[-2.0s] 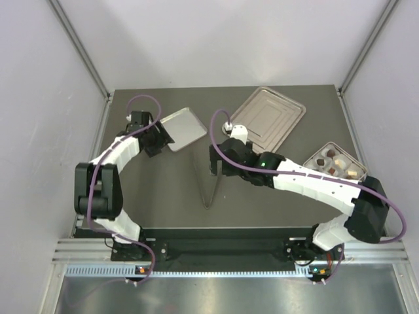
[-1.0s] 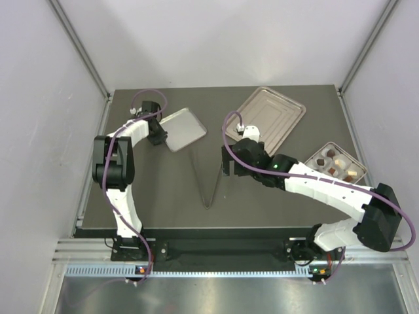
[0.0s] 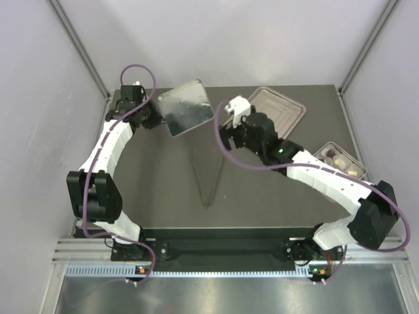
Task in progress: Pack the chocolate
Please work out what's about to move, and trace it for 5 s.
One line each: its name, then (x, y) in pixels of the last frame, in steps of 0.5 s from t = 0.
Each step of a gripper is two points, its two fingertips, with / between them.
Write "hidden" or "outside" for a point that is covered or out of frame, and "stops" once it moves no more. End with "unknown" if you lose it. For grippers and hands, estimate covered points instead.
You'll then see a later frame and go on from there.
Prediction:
pink tin lid with rabbit picture: (186, 108) (194, 119) (199, 127) (202, 130) (227, 121) (260, 105) (246, 113) (244, 118) (243, 122) (232, 129) (222, 136)
robot's left gripper: (165, 121)/(165, 121) (172, 131)/(172, 131) (174, 139)/(174, 139) (173, 127)/(181, 122) (163, 94)/(174, 87) (191, 111)/(197, 107) (211, 113)/(215, 110) (222, 114)/(223, 112) (224, 119)/(224, 118) (220, 122)/(220, 121) (212, 130)/(213, 130)
robot's right gripper: (220, 136)/(240, 123) (210, 143)/(216, 124) (207, 143)/(204, 134) (202, 143)/(202, 142) (228, 124)/(229, 122) (264, 113)/(265, 113) (258, 113)/(258, 113) (257, 118)/(257, 118) (259, 119)/(264, 122) (284, 131)/(297, 139) (307, 152)/(316, 161)

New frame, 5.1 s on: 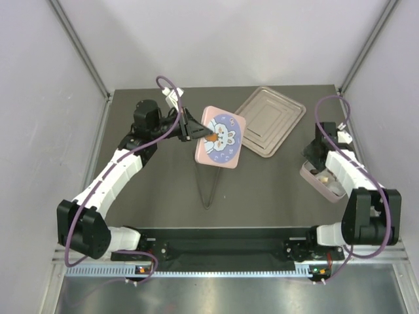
pink tin lid with rabbit picture: (221, 137) (220, 138) (219, 139) (221, 138) (244, 133) (282, 127) (304, 136) (309, 148) (312, 154) (313, 159) (312, 160)
pink tin box of chocolates: (333, 171) (331, 171) (327, 171) (313, 170) (310, 168) stops
robot's left gripper: (211, 132)/(212, 132) (210, 134)/(211, 134) (210, 134)/(212, 133) (211, 133)/(212, 132) (230, 126)/(231, 125) (273, 111)/(273, 110) (294, 137)/(294, 136) (298, 138)/(298, 136) (301, 143)/(301, 142) (302, 148)/(302, 147) (301, 150)/(302, 149)
robot's right gripper: (307, 156)/(315, 165) (306, 158)/(311, 162) (299, 162)/(300, 163) (283, 167)/(283, 167) (287, 143)/(301, 151) (315, 119)/(327, 129) (339, 111)/(354, 126) (343, 113)/(358, 127) (339, 122)/(355, 136) (333, 131)/(349, 144) (328, 138)/(342, 152)

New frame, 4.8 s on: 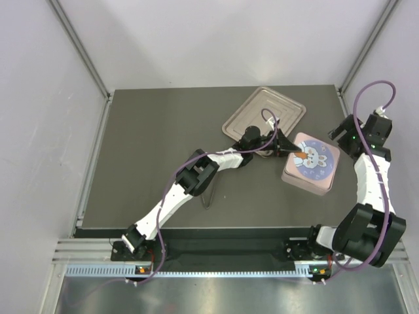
robot's left gripper: (301, 151)/(301, 150) (302, 149)/(302, 147) (301, 146)/(301, 145) (301, 148)/(301, 146) (301, 149)/(302, 148) (302, 152)/(302, 150) (298, 153)/(301, 148) (296, 154)/(301, 148) (292, 155)/(299, 150) (281, 159)/(289, 156) (285, 157)/(289, 155)
robot's right gripper: (331, 134)/(345, 148) (325, 143)/(338, 156) (329, 142)/(341, 156) (331, 146)/(343, 162) (328, 151)/(339, 165) (328, 153)/(338, 166) stops

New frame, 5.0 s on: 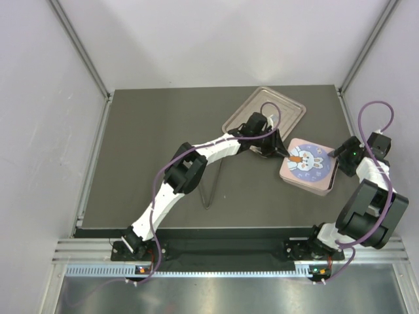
pink tin lid with rabbit picture: (308, 164) (311, 164) (312, 164) (312, 163) (312, 163) (313, 163) (314, 165) stops
robot's right gripper: (330, 155)/(339, 166) (331, 154)/(340, 166) (331, 155)/(340, 166) (331, 155)/(340, 165) (332, 156)/(339, 165) (333, 154)/(340, 163) (335, 157)/(342, 166) (336, 158)/(343, 168) (334, 157)/(342, 166) (332, 157)/(341, 169) (338, 154)/(348, 167)

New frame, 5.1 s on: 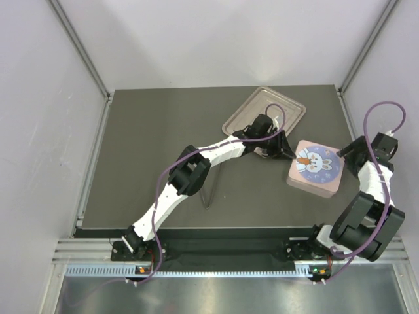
robot's left gripper: (291, 158)/(296, 157) (291, 159)/(296, 158) (293, 158)/(296, 157) (294, 157)/(296, 156) (289, 157)/(294, 155) (285, 164)/(290, 162) (287, 164)/(287, 164) (286, 184)/(286, 184) (291, 182)/(291, 182) (293, 186)/(293, 186) (294, 187)/(294, 187)
robot's right gripper: (339, 154)/(348, 167) (345, 152)/(355, 164) (342, 151)/(348, 158) (333, 158)/(336, 163) (333, 157)/(337, 162) (333, 160)/(338, 166) (341, 144)/(342, 146) (323, 132)/(323, 132) (321, 142)/(321, 142) (320, 144)/(320, 144) (320, 145)/(320, 145)

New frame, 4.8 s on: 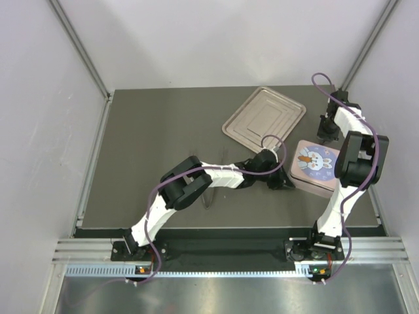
robot's left gripper: (295, 187)/(295, 187) (294, 187)/(294, 187) (291, 188)/(291, 188) (296, 172)/(296, 172) (299, 173)/(299, 173) (295, 179)/(295, 179) (300, 184)/(301, 184) (293, 164)/(294, 164) (293, 167)/(294, 167) (293, 163)/(294, 163) (293, 161)/(293, 161)
robot's right gripper: (320, 145)/(320, 145) (320, 145)/(320, 145) (320, 146)/(320, 146) (320, 146)/(320, 146) (319, 151)/(319, 151) (324, 136)/(328, 138) (337, 148)/(346, 154) (333, 163)/(345, 172) (333, 169)/(341, 178) (335, 163)/(339, 170) (335, 161)/(338, 168)

